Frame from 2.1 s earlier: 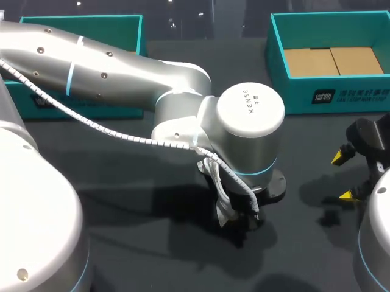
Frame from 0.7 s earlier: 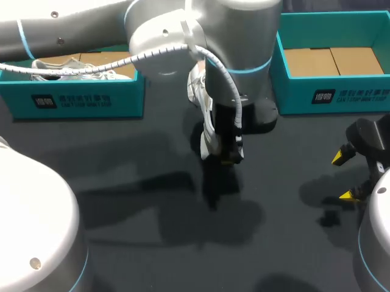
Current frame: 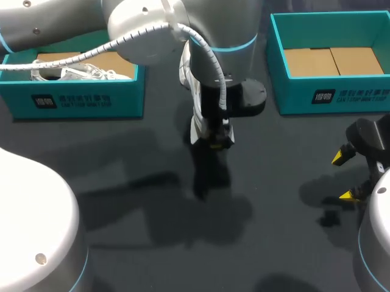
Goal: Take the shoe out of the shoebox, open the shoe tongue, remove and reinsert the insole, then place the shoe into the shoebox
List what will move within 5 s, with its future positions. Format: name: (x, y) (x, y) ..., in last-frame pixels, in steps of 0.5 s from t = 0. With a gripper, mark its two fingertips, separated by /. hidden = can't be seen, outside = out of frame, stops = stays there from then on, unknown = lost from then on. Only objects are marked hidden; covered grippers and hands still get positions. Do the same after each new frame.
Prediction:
beige sneaker: (207, 92) (169, 47) (150, 38) (129, 27) (105, 14) (84, 5) (69, 3) (57, 1) (63, 1) (65, 2) (69, 6)
robot's left gripper: (215, 141)/(216, 147) (174, 90)/(175, 95) (159, 80)/(159, 85) (128, 58)/(128, 62) (86, 31)/(85, 34) (79, 30)/(79, 34) (46, 18)/(44, 21) (34, 15)/(31, 18) (32, 17)/(27, 20) (24, 10)/(18, 11) (23, 10)/(17, 10)

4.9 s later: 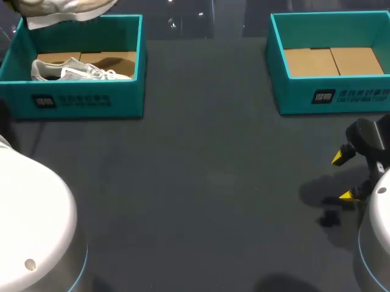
beige sneaker: (67, 3) (76, 18) (78, 26) (82, 34) (87, 41) (89, 45) (90, 49) stops
robot's left gripper: (22, 9)/(16, 9) (29, 19)/(24, 18) (30, 24)/(25, 23) (38, 36)/(32, 35) (42, 41)/(37, 40) (46, 44)/(41, 43) (49, 49)/(44, 48) (52, 51)/(44, 49) (63, 47)/(38, 44) (57, 31)/(29, 29) (49, 32)/(19, 28)

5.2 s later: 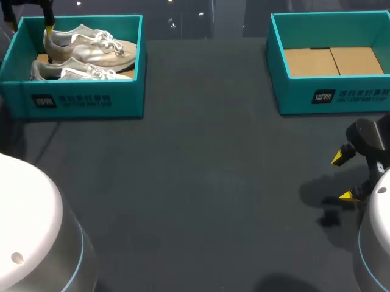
white sneaker with black logo: (81, 80) (81, 80) (81, 80) (81, 80) (81, 80) (81, 80) (82, 79) (78, 73) (73, 66) (69, 54) (62, 29)
robot's left gripper: (47, 35)/(17, 32) (38, 54)/(6, 52) (45, 65)/(14, 62) (47, 73)/(18, 70) (48, 81)/(25, 78) (45, 84)/(30, 82) (38, 84)/(32, 83) (29, 78)/(24, 77) (24, 73)/(19, 73) (20, 56)/(15, 55) (6, 29)/(1, 29)

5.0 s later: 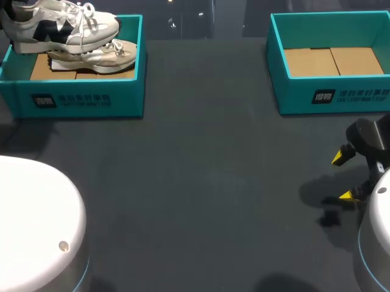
white sneaker with black logo: (62, 29) (66, 16) (81, 26) (109, 55) (141, 89) (170, 121) (190, 148) (210, 174) (219, 184) (224, 189) (225, 191)
robot's left gripper: (6, 29)/(1, 29) (6, 14)/(0, 13) (15, 20)/(9, 19) (48, 56)/(42, 55) (91, 102)/(85, 100) (97, 108)/(91, 106) (124, 141)/(118, 140) (150, 160)/(144, 158) (159, 173)/(153, 172) (166, 178)/(161, 177) (167, 183)/(162, 182)

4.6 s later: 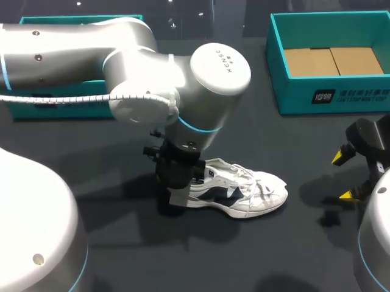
robot's left gripper: (166, 179)/(161, 178) (167, 184)/(162, 183) (175, 187)/(157, 183) (182, 176)/(145, 175) (164, 164)/(126, 170) (146, 152)/(111, 168) (139, 149)/(111, 172) (130, 152)/(111, 178) (124, 155)/(108, 182) (126, 162)/(115, 189) (127, 167)/(118, 194)

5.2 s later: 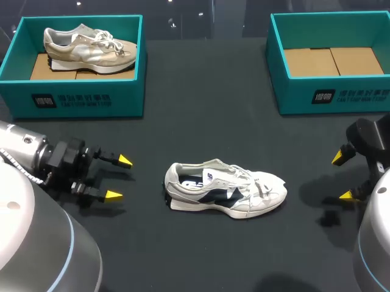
robot's left gripper: (130, 169)/(122, 196) (144, 171)/(137, 199) (156, 172)/(152, 200) (166, 175)/(162, 202) (175, 176)/(173, 203) (182, 176)/(180, 203) (190, 177)/(188, 204) (194, 178)/(193, 204) stops
robot's right gripper: (343, 199)/(335, 168) (343, 199)/(335, 168) (343, 199)/(335, 168) (343, 199)/(335, 168) (343, 199)/(335, 168) (343, 199)/(335, 168) (343, 199)/(335, 168) (343, 199)/(335, 168) (343, 199)/(335, 168) (343, 199)/(335, 168) (315, 187)/(320, 160)

